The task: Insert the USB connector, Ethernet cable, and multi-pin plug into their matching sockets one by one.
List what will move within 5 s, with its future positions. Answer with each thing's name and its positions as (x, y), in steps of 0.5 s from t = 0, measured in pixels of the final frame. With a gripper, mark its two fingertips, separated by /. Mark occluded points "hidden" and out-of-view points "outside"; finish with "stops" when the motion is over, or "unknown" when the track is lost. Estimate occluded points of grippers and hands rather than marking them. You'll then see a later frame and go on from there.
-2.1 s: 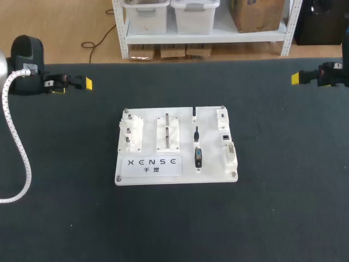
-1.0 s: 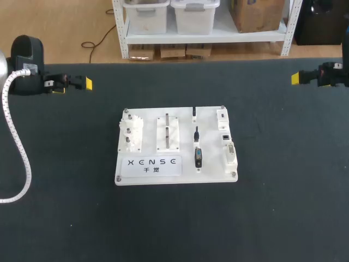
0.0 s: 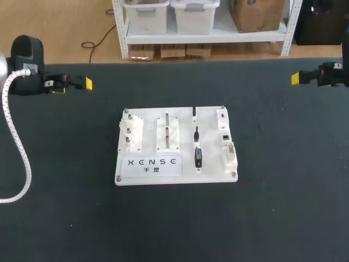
robot's right gripper: (294, 81)/(318, 83) (294, 81)/(318, 83) (261, 53)/(287, 52) (202, 81)/(231, 78) (179, 101)/(209, 99) (178, 110)/(207, 108) (177, 109)/(207, 107) (179, 109)/(209, 106) (181, 113)/(211, 113) (185, 112)/(205, 112) (189, 113)/(201, 113)

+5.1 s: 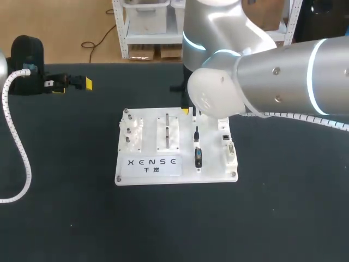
small black USB connector: (194, 112) (194, 112) (194, 110) (195, 106) (207, 103) (221, 104) (225, 107) (225, 110) stops
robot's right gripper: (189, 113)/(201, 113) (192, 114)/(199, 114) (194, 107)/(197, 107) (194, 103)/(197, 103) (210, 101)/(213, 101) (220, 103)/(223, 103) (224, 106)/(227, 106) (224, 109)/(227, 109) (225, 112)/(228, 112) (224, 113)/(227, 113) (216, 108)/(227, 108)

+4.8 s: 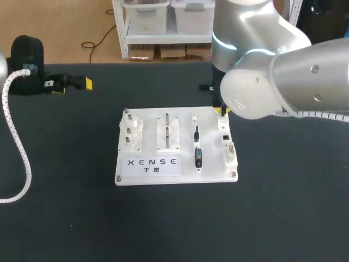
black Ethernet plug: (196, 134) (196, 134) (196, 134) (196, 134) (196, 134) (196, 134) (196, 134) (196, 134) (197, 134) (199, 133) (202, 128)
robot's right gripper: (222, 111)/(226, 111) (207, 105)/(233, 105) (192, 122)/(225, 120) (184, 136)/(217, 133) (184, 142)/(216, 140) (190, 139)/(206, 138) (189, 136)/(201, 135) (192, 137)/(201, 136) (196, 140)/(202, 140) (196, 140)/(201, 140) (196, 136)/(201, 136)

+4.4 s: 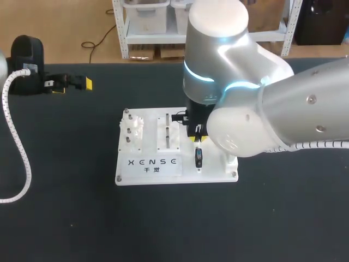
black Ethernet plug: (198, 134) (201, 129) (205, 125) (209, 121) (216, 124) (223, 127) (228, 130) stops
robot's right gripper: (196, 140)/(201, 140) (196, 138)/(201, 138) (196, 131)/(201, 131) (208, 125)/(213, 125) (222, 128)/(227, 128) (226, 133)/(231, 132) (227, 134)/(232, 134) (226, 135)/(231, 134) (225, 136)/(230, 136) (226, 137)/(231, 137) (219, 134)/(231, 133)

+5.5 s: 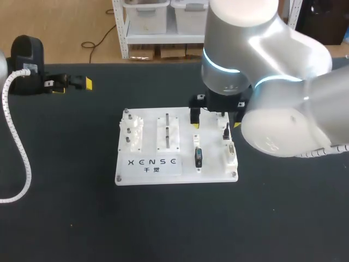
robot's right gripper: (201, 126)/(234, 125) (194, 135)/(229, 133) (188, 147)/(224, 143) (187, 156)/(222, 152) (187, 156)/(221, 152) (187, 156)/(222, 153) (188, 160)/(223, 157) (183, 158)/(218, 155) (193, 159)/(209, 158) (196, 162)/(207, 162) (198, 162)/(204, 161)

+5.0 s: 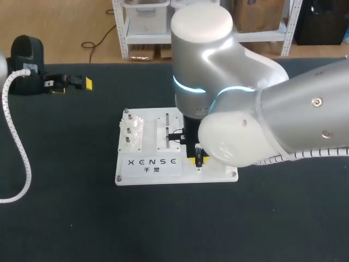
black and blue multi-pin plug: (199, 158) (206, 151) (212, 144) (219, 137) (229, 141) (233, 143) stops
robot's right gripper: (198, 162)/(204, 161) (198, 160)/(204, 160) (201, 151)/(207, 150) (217, 141)/(224, 141) (227, 144)/(234, 144) (231, 147)/(238, 147) stops

